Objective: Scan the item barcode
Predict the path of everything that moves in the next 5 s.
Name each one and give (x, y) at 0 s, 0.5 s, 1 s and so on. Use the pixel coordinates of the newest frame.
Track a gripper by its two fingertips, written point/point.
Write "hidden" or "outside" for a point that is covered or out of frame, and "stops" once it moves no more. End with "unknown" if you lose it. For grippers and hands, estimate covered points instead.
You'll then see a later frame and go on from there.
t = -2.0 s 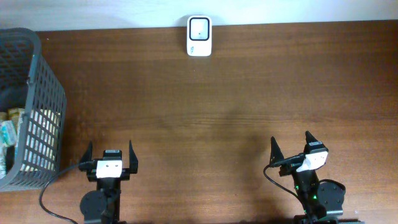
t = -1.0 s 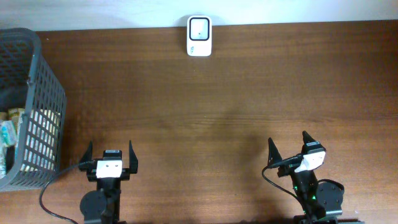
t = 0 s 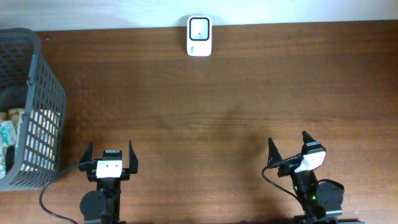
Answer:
pale yellow snack bag: (36, 139) (36, 139) (36, 139) (36, 139) (36, 139) (36, 139) (36, 139) (26, 100) (12, 50) (192, 100) (197, 114)
left gripper: (91, 141)/(131, 141) (93, 140)/(133, 141) (90, 123)/(124, 129) (77, 84)/(99, 98) (65, 44)/(75, 68) (13, 106)/(22, 117) (4, 124)/(19, 132) (3, 95)/(13, 106) (0, 59)/(4, 73) (182, 90)/(177, 105) (179, 57)/(173, 79)

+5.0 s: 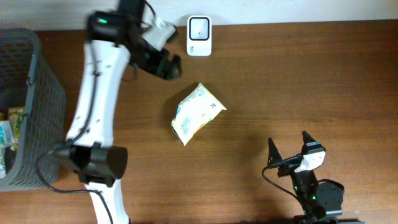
teal tissue pack: (6, 133) (6, 133) (6, 133) hidden hidden hidden (111, 84) (137, 108) (152, 123) stops
left gripper: (179, 57)/(173, 79) outside (9, 103)/(22, 112) (9, 118)/(19, 126) (9, 118)/(19, 126) outside (113, 68)/(112, 82) (99, 46)/(103, 71) outside outside (10, 117)/(22, 122)

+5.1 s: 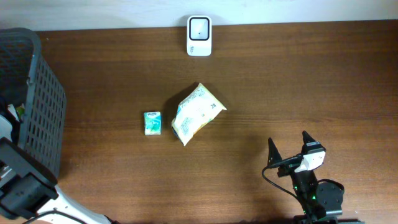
pale yellow snack bag: (197, 114) (197, 114) (197, 114) (206, 112) (213, 112) (213, 112) (213, 112) (213, 112) (213, 112) (215, 112) (223, 112)
teal tissue pack: (152, 123) (152, 123) (152, 123) (177, 129) (193, 139) (193, 139) (193, 139) (193, 139) (193, 139) (196, 139) (211, 142)
green snack pouch: (16, 125) (11, 86) (135, 90) (166, 121) (180, 126) (180, 126) (180, 126) (180, 126) (180, 126) (182, 127) (195, 131)
white tube with gold cap: hidden hidden (1, 146) (1, 146) (1, 146) (1, 146) hidden (3, 139) (11, 112) hidden hidden
grey plastic basket: (26, 109) (26, 109) (26, 109) (26, 109) (26, 109) (26, 109) (26, 109) (26, 109) (28, 107) (34, 101) (34, 101)
left gripper: (10, 117)/(22, 122) (9, 92)/(21, 98) (132, 89)/(131, 109) (164, 119)/(162, 137) (149, 63)/(149, 89) outside (2, 123)/(17, 129) (2, 128)/(15, 132) (16, 97)/(29, 103) (64, 50)/(72, 73) (139, 88)/(150, 100)

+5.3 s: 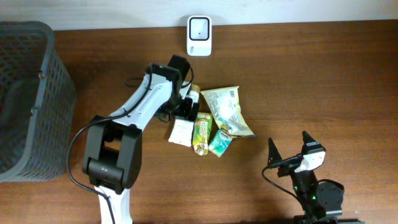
pale yellow snack bag: (228, 112) (228, 112) (228, 112) (228, 112) (231, 109) (235, 104) (240, 102) (246, 103) stops
teal tissue pack: (220, 143) (220, 143) (220, 143) (220, 143) (228, 142) (237, 141) stops
green snack pouch: (202, 133) (202, 133) (202, 133) (202, 133) (211, 133) (220, 133) stops
white tube with gold cap: (185, 117) (185, 117) (185, 117) (185, 117) (185, 117) (185, 117) (185, 117) (195, 96) (215, 84) (215, 34) (209, 29)
left gripper: (184, 111)/(197, 116) (172, 81)/(180, 95) (160, 51)/(163, 74) (152, 34)/(153, 62) stops
right gripper: (269, 138)/(304, 131) (255, 125)/(273, 114) (240, 111)/(241, 97) (213, 110)/(207, 93) (194, 123)/(192, 105) (191, 122)/(191, 107) (185, 120)/(188, 107) (194, 106)/(196, 99) (214, 98)/(215, 93) (210, 41)/(219, 36) (203, 33)/(215, 31)

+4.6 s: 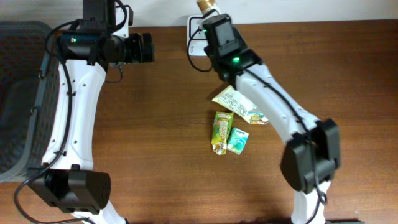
pale yellow snack bag: (247, 105) (247, 105) (247, 105) (247, 105) (247, 105) (247, 105) (244, 105) (236, 106) (232, 85) (241, 74) (239, 54)
teal tissue pack: (237, 141) (237, 141) (237, 141) (237, 141) (237, 141) (237, 141) (237, 141) (237, 141) (244, 148) stops
green snack pouch: (221, 133) (221, 133) (221, 133) (221, 133) (221, 133) (221, 133) (220, 135) (218, 141) (218, 149) stops
white tube with gold cap: (213, 22) (208, 31) (217, 25) (251, 47) (325, 112) (331, 129) stops
right gripper: (208, 26)/(219, 22) (202, 35)/(215, 34) (208, 28)/(222, 27) (243, 50)/(255, 44) (322, 116)/(326, 100) (308, 109)/(290, 90) (265, 119)/(250, 102) (249, 110)/(246, 103) (244, 81)/(245, 77) (253, 71)/(253, 67) (244, 52)/(248, 49)

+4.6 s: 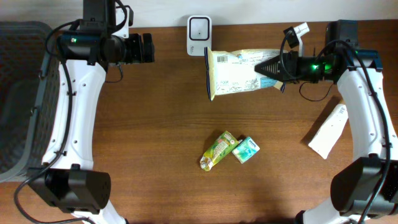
pale yellow snack bag: (244, 73) (238, 49) (231, 25) (225, 16) (218, 17) (216, 17) (212, 17) (214, 13) (265, 49) (310, 89) (322, 100)
grey plastic basket: (34, 101) (34, 101) (34, 101) (34, 101) (34, 101) (30, 102) (24, 104) stops
left gripper: (152, 34)/(153, 62) (152, 34)/(153, 62) (152, 34)/(153, 62) (149, 33)/(151, 61) (144, 33)/(147, 60) (97, 33)/(106, 58) (59, 35)/(72, 59) (53, 37)/(67, 60) stops
right gripper: (255, 70)/(256, 66) (241, 48)/(246, 45) (228, 26)/(236, 23) (219, 19)/(228, 17) (212, 20)/(221, 20) (209, 21)/(218, 21) (206, 21)/(214, 21) (206, 18)/(216, 17) (263, 52)/(268, 46) (319, 89)/(321, 81) (297, 108)/(299, 97)

